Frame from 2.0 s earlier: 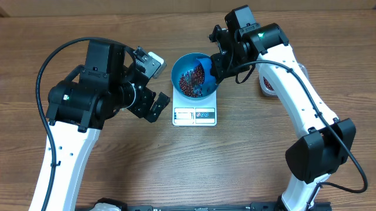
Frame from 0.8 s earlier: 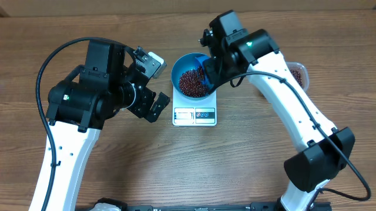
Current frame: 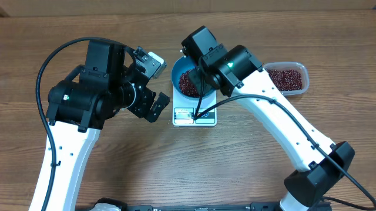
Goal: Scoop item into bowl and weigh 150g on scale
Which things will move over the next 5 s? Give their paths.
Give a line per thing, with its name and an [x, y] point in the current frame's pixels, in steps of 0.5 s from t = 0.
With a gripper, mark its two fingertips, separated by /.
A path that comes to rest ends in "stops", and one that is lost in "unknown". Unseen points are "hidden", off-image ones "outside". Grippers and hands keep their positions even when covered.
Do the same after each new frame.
blue plastic scoop: hidden hidden hidden [239, 44] [304, 42] hidden [287, 77] [284, 78] [282, 80] hidden hidden
robot's right gripper: [206, 75]/[206, 75] [206, 77]/[206, 77] [203, 78]/[203, 78] [252, 53]/[252, 53] [309, 58]/[309, 58] [311, 58]/[312, 58] [285, 77]/[285, 77] [284, 75]/[284, 75] [282, 78]/[283, 78] [268, 83]/[268, 83] [267, 85]/[267, 85]

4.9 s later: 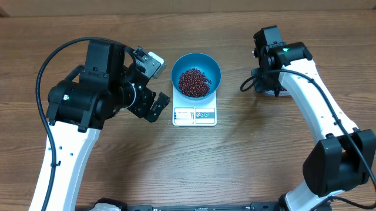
blue plastic scoop: hidden [274, 81] [276, 79] [277, 78] [279, 78] [280, 76] [280, 72] [280, 68] [251, 62] [216, 62] [209, 66]
robot's right gripper: [268, 84]/[268, 84] [266, 85]/[266, 85] [271, 82]/[271, 82] [280, 81]/[280, 81] [280, 82]/[280, 82] [288, 82]/[288, 82] [298, 82]/[298, 82] [306, 82]/[306, 82] [275, 69]/[275, 69] [222, 69]/[222, 69] [219, 72]/[219, 72]

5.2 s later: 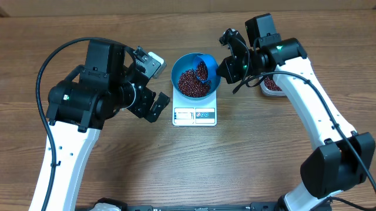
blue plastic scoop: [207, 68] [204, 70] [202, 68] [203, 69] [198, 74] [199, 71] [198, 67] [247, 42] [303, 57] [297, 77] [287, 80]
robot's right gripper: [219, 72]/[219, 72] [214, 77]/[214, 77] [213, 76]/[213, 76] [214, 74]/[214, 74] [211, 82]/[211, 82] [212, 78]/[212, 78] [210, 75]/[210, 75] [268, 56]/[268, 55] [310, 68]/[310, 68] [298, 81]/[298, 81] [285, 80]/[285, 80]

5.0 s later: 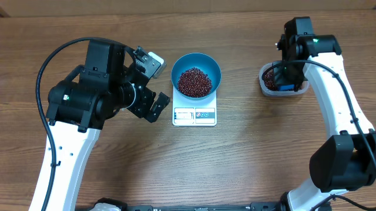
blue plastic scoop: [287, 80] [282, 80] [275, 81] [276, 79] [273, 75] [262, 62] [252, 48] [238, 43] [220, 49] [205, 55] [203, 56]
robot's right gripper: [285, 80]/[285, 80] [278, 81]/[278, 81] [270, 82]/[270, 82] [274, 81]/[274, 81] [283, 79]/[283, 79] [296, 77]/[296, 77] [303, 59]/[303, 59] [233, 55]/[233, 55] [219, 63]/[219, 63] stops

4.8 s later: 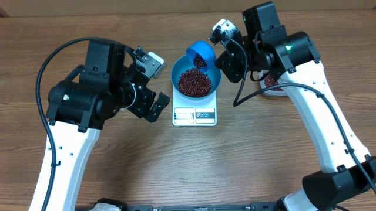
blue plastic scoop: [203, 56] [203, 56] [203, 54] [233, 36] [285, 34] [311, 58] [295, 73] hidden hidden [239, 50] [217, 62]
robot's right gripper: [219, 64]/[219, 64] [218, 64]/[218, 64] [218, 64]/[218, 64] [241, 49]/[241, 49] [335, 45]/[335, 45] [328, 68]/[328, 68] [302, 75]/[302, 75] [298, 70]/[298, 70] [296, 70]/[297, 70] [242, 60]/[242, 60] [217, 71]/[217, 71]

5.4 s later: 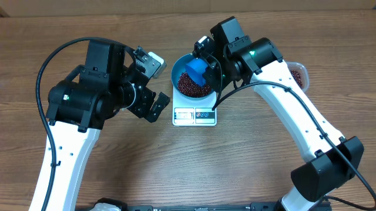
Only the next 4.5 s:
blue plastic scoop: [199, 72] [197, 72] [195, 72] [193, 73] [197, 69] [199, 69] [203, 66] stops

